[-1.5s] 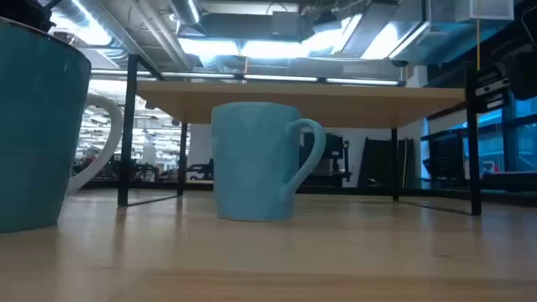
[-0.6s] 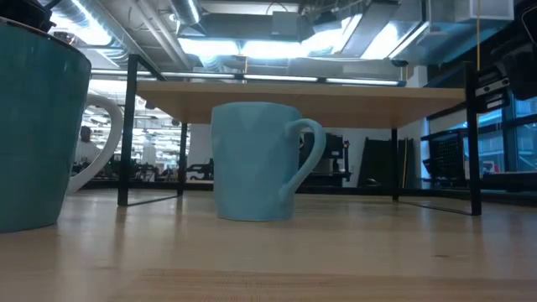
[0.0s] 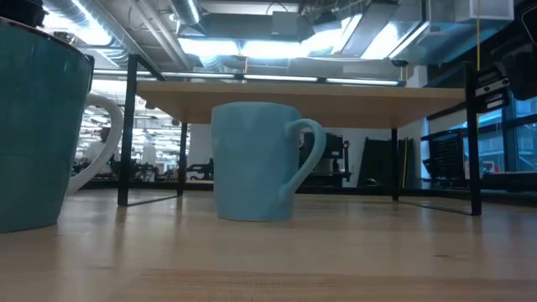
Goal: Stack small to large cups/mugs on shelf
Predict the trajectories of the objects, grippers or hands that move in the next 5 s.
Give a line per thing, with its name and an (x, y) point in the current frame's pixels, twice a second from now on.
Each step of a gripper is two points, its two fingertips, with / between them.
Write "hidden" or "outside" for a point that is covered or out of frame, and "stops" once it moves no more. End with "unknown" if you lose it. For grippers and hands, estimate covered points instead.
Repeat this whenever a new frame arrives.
robot's left gripper: (73, 82)/(61, 81) outside outside outside outside (38, 28)/(32, 19) (37, 7)/outside (30, 68)/(16, 56) (1, 81)/outside (25, 62)/(10, 42) (16, 77)/outside

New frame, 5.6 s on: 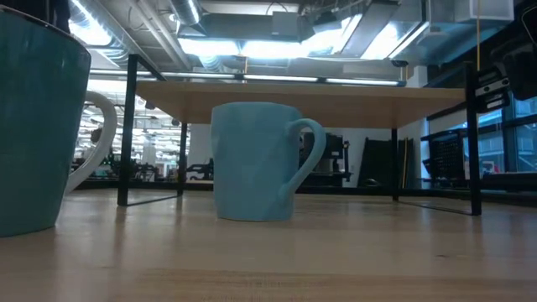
dark teal mug with white handle: (39, 122) (39, 122) (38, 122) (36, 118) (33, 94) (39, 63) hidden (357, 2) (343, 9) (314, 16) (275, 7)
robot's left gripper: (42, 49)/(35, 26) (27, 67)/(22, 45) (6, 98)/outside (9, 109)/(0, 97) (8, 94)/(7, 91) outside outside outside (336, 21)/(337, 19) (280, 13)/(281, 11) (247, 8)/(249, 6)

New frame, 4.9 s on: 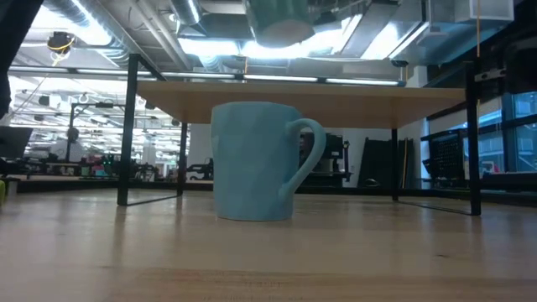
dark teal mug with white handle: (276, 4) (268, 18) (274, 30) (276, 43) (277, 44) (278, 43) (277, 43) (276, 44) (276, 45) (278, 45) (281, 45)
robot's left gripper: (248, 2)/(250, 0) (249, 19)/(250, 18) (256, 35)/(257, 34) (256, 48)/(257, 47) (257, 51)/(259, 49) (257, 49)/(260, 46) (257, 45)/(260, 43) (256, 47)/(260, 44) (255, 48)/(262, 42) (257, 32)/(265, 25) outside
robot's right gripper: (533, 52)/(511, 58) outside outside outside outside outside outside outside outside outside outside

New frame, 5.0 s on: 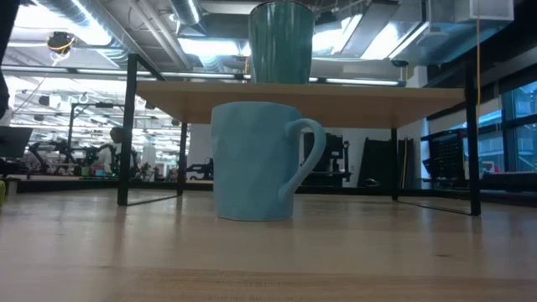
robot's left gripper: outside outside outside outside outside outside outside outside (188, 23)/(187, 17) (197, 34)/(196, 28) (198, 35)/(196, 29)
robot's right gripper: outside outside outside outside outside outside outside outside/(302, 9) (298, 19)/(309, 28) (308, 4)/(321, 14) (300, 14)/(314, 24)

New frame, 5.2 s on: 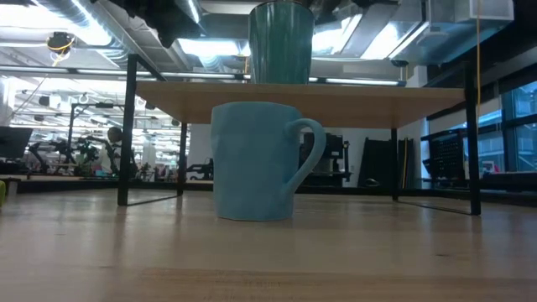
dark teal mug with white handle: (281, 45) (282, 45) (291, 44) (293, 41) (293, 40) (301, 30) (322, 33) (349, 34) (367, 36) (368, 34) (366, 40)
robot's right gripper: (299, 17)/(314, 26) (303, 30)/(318, 38) (310, 36)/(315, 38) (311, 37)/(314, 39) (312, 36)/(315, 37) (317, 18)/(319, 19) (337, 20)/(339, 21) (368, 23)/(370, 24) (382, 29)/(385, 31) (382, 29)/(385, 30) (380, 33)/(382, 35)

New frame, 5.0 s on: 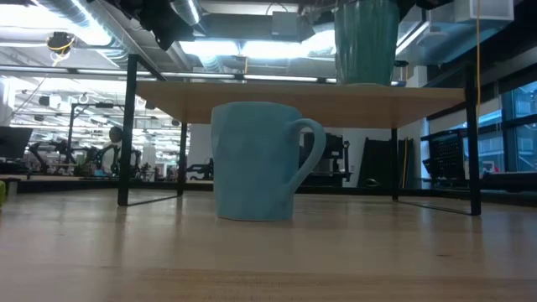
robot's left gripper: (193, 39)/(191, 33) (193, 39)/(191, 33) (193, 39)/(191, 33) (193, 39)/(191, 33) (193, 38)/(191, 32) (192, 38)/(190, 32) (192, 38)/(190, 32) (193, 38)/(190, 32) outside outside outside
robot's right gripper: (380, 33)/(382, 35) (380, 35)/(382, 36) (378, 39)/(380, 40) (374, 42)/(379, 44) (375, 36)/(379, 38) (380, 42)/(385, 44) (376, 36)/(387, 41) outside/(377, 1) outside outside outside

